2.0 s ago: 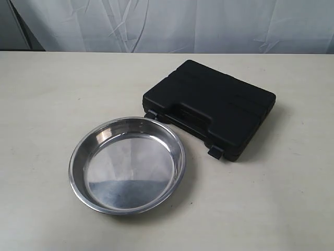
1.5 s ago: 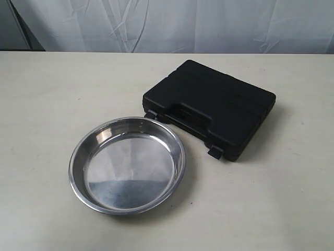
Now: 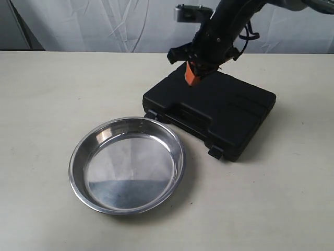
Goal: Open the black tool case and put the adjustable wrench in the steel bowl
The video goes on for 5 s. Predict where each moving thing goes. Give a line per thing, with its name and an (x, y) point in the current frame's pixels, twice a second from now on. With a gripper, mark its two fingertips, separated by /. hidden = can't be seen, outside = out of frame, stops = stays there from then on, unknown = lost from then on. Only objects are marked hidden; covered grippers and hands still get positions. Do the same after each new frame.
robot's right gripper: (187, 82)/(187, 82) (281, 57)/(282, 57) (188, 107)/(188, 107) (177, 125)/(191, 114) (184, 125)/(196, 116) (182, 127)/(199, 113) (189, 124)/(202, 105) (188, 124)/(200, 107) (182, 123)/(195, 109) (179, 128)/(192, 114) (180, 125)/(193, 111)

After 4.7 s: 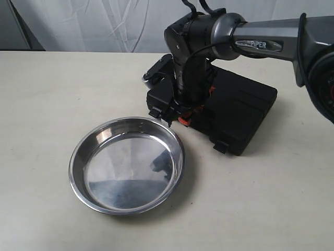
black tool case: (212, 105) (212, 105) (212, 105) (212, 106) (223, 102) (246, 95) (262, 89) (265, 85) (270, 84) (274, 84) (278, 85)
adjustable wrench with black handle: hidden hidden hidden hidden hidden hidden (245, 106) (249, 105) (248, 103) (249, 100) (254, 99)
robot's right gripper: (184, 125)/(196, 110) (181, 125)/(194, 110) (186, 131)/(198, 116) (189, 126)/(193, 121) (187, 107)/(192, 102) (232, 47)/(236, 41) (284, 22)/(290, 17) (286, 33)/(307, 17) (307, 23)/(315, 17) (322, 22)/(332, 16) (330, 19)/outside

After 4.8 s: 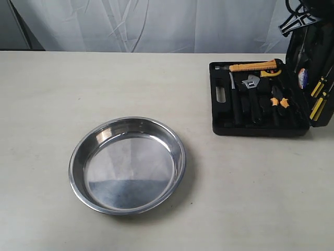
black tool case: (278, 85) (279, 85) (279, 86) (280, 93) (282, 101) (283, 104) stops
robot's right gripper: (330, 19)/outside (329, 20)/outside (329, 21)/outside (322, 25)/outside (255, 65)/(255, 65) (299, 50)/(299, 50) (250, 92)/(252, 92) (244, 96)/(264, 94) (247, 100)/(257, 99) (249, 96)/(260, 95) (246, 86)/(257, 84)

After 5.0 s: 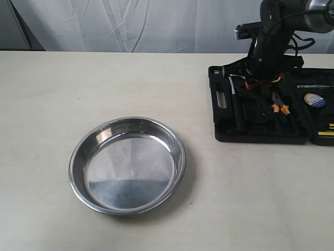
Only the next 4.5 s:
adjustable wrench with black handle: (259, 98) (165, 117) (144, 161) (139, 169) (136, 169) stops
robot's right gripper: (246, 86)/(257, 84) (148, 104)/(158, 99) (119, 149)/(129, 143) (122, 164)/(135, 156) (132, 143)/(132, 143) (186, 177)/(186, 177) (229, 142)/(229, 141) outside outside outside

